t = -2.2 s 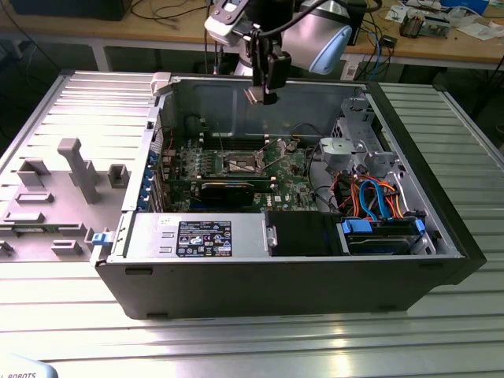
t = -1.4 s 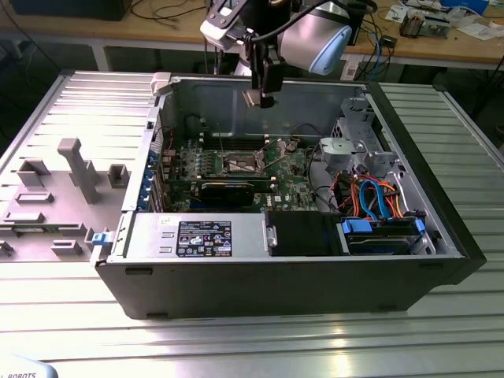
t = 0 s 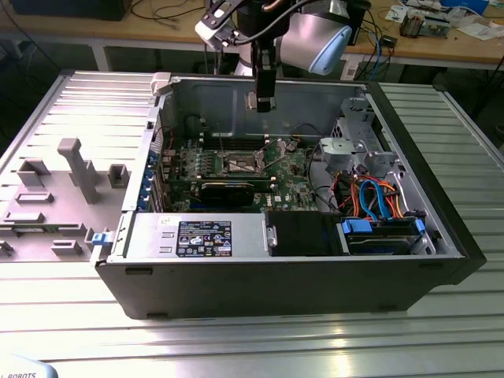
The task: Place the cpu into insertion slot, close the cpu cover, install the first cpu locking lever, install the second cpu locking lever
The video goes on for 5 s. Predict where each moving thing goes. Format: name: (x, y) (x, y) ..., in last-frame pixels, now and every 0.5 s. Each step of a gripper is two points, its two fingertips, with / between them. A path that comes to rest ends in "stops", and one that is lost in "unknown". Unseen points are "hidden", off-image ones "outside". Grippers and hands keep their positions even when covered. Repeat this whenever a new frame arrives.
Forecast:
silver CPU chip: (261, 101) (261, 106) (260, 112) (259, 114) (259, 116) (259, 118) (258, 119) stops
gripper: (263, 110)/(261, 95) (262, 116)/(260, 101) (261, 120)/(259, 105) (261, 123)/(259, 108) (260, 125)/(259, 110) (260, 126)/(259, 111) (260, 127)/(259, 112) stops

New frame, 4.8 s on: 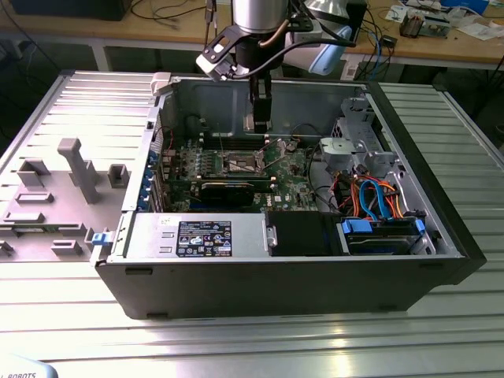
silver CPU chip: (257, 123) (257, 123) (257, 124) (256, 127) (254, 131) (251, 134) (248, 137) (246, 139) (246, 143) stops
gripper: (260, 131)/(258, 116) (260, 131)/(258, 116) (260, 131)/(258, 116) (259, 134)/(257, 119) (257, 138)/(256, 123) (253, 142)/(252, 127) (250, 144)/(249, 129) (248, 146)/(247, 132) (248, 151)/(246, 137) stops

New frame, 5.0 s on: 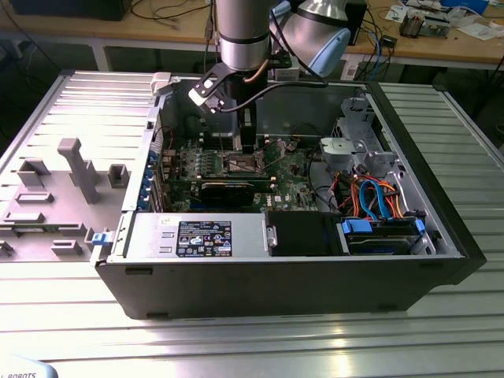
silver CPU chip: (246, 144) (245, 147) (244, 149) (243, 151) (242, 154) (242, 157) (241, 158) stops
gripper: (248, 151)/(246, 137) (248, 152)/(246, 137) (246, 156)/(245, 142) (245, 158)/(244, 144) (244, 160)/(243, 145) (243, 164)/(242, 149) (243, 166)/(242, 152) stops

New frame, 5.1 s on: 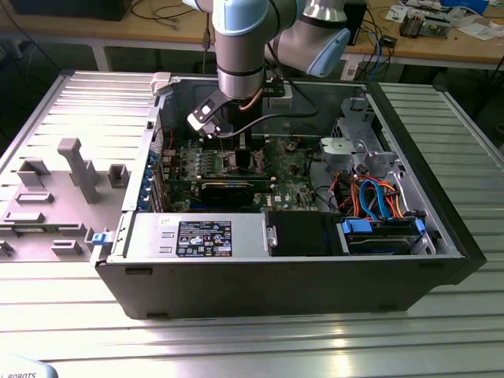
gripper: (243, 170)/(242, 155) (243, 171)/(242, 154) (243, 171)/(242, 154) (243, 170)/(242, 153) (243, 169)/(242, 152) (242, 164)/(242, 148) (241, 158)/(241, 151) stops

